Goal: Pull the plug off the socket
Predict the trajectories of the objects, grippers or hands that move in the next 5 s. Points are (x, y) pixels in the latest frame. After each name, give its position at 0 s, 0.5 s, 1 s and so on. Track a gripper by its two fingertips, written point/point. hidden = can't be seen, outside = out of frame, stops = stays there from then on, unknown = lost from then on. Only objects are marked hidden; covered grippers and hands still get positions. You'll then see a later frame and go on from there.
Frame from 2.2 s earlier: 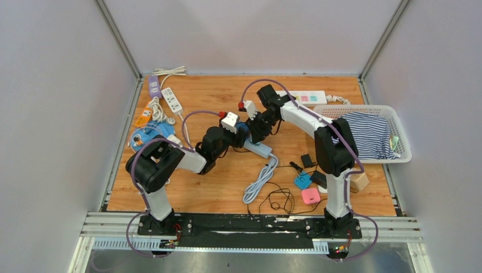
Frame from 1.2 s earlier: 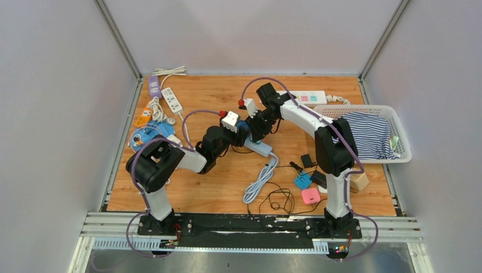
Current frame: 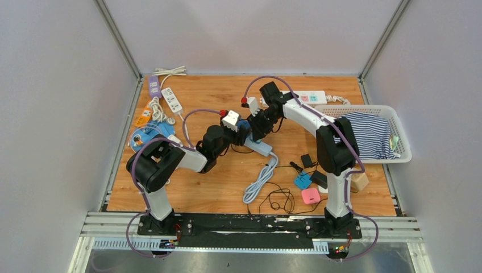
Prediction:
robot's right gripper: (254, 139)/(256, 136) (253, 140)/(256, 137) (254, 139)/(257, 136) (254, 140)/(256, 137) (254, 138)/(257, 135) (254, 139)/(256, 136) (254, 139)/(257, 136) (255, 138)/(258, 135) (254, 137)/(257, 134) (254, 137)/(257, 134) (249, 128)/(252, 125)

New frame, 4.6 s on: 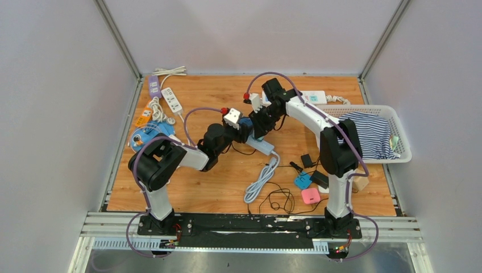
dark blue cube adapter: (246, 125) (247, 128) (249, 131) (247, 134) (244, 137) (244, 137) (246, 135) stops
teal plug with black cord: (259, 136) (257, 130) (255, 125) (254, 124) (254, 124) (261, 119) (266, 116) (269, 113) (269, 113) stops
robot's left gripper: (242, 121)/(253, 127) (242, 126)/(252, 132) (245, 128)/(255, 134) (242, 133)/(257, 143) (239, 131)/(254, 143) (233, 133)/(246, 147) (246, 146)/(255, 159) (248, 146)/(258, 158) (258, 145)/(260, 147) (246, 137)/(246, 137) (235, 134)/(235, 134)
robot's right gripper: (255, 137)/(257, 134) (249, 127)/(251, 124) (250, 126)/(252, 122) (251, 126)/(253, 122) (252, 131)/(254, 126) (258, 122)/(260, 118) (265, 117)/(267, 112) (266, 116)/(267, 110) (266, 116)/(267, 111) (265, 117)/(266, 111) (263, 120)/(264, 115)

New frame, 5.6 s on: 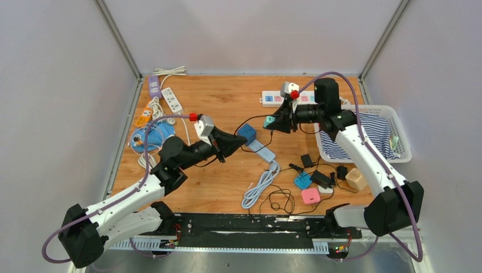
teal plug with black cord: (270, 122) (284, 118) hidden (300, 140) stops
robot's left gripper: (247, 139)/(247, 139) (268, 142)/(268, 142) (281, 149)/(282, 149) (288, 151)/(289, 153) (280, 150)/(288, 156) (263, 140)/(273, 150) (236, 116)/(253, 128) (210, 127)/(230, 135) (202, 130)/(222, 136) stops
robot's right gripper: (267, 125)/(268, 120) (284, 120)/(287, 115) (294, 130)/(296, 126) (302, 142)/(303, 138) (303, 143)/(307, 132) (297, 137)/(302, 126) (272, 135)/(274, 126) (256, 123)/(260, 114) (243, 129)/(252, 115) (237, 139)/(249, 125) (240, 140)/(251, 127)

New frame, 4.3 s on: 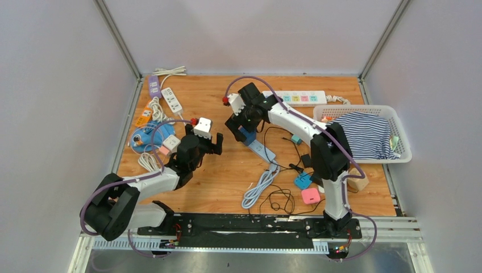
light blue power strip: (260, 149) (260, 149) (259, 145) (259, 139) (258, 136) (252, 139) (247, 140) (244, 142) (241, 143) stops
dark blue cube adapter: (247, 134) (247, 134) (246, 131) (248, 124) (249, 120) (242, 123) (239, 124) (237, 125) (234, 127) stops
robot's left gripper: (202, 131)/(222, 137) (202, 131)/(222, 137) (204, 130)/(224, 137) (216, 134)/(233, 138) (229, 140)/(241, 141) (238, 138)/(251, 140) (236, 144)/(249, 142) (242, 142)/(251, 139) (242, 140)/(245, 139) stops
robot's right gripper: (237, 139)/(249, 125) (239, 140)/(251, 126) (241, 139)/(249, 130) (244, 127)/(252, 120) (242, 123)/(251, 117) (237, 126)/(246, 119) (232, 125)/(241, 119) (230, 127)/(238, 122) (229, 128)/(238, 122) stops

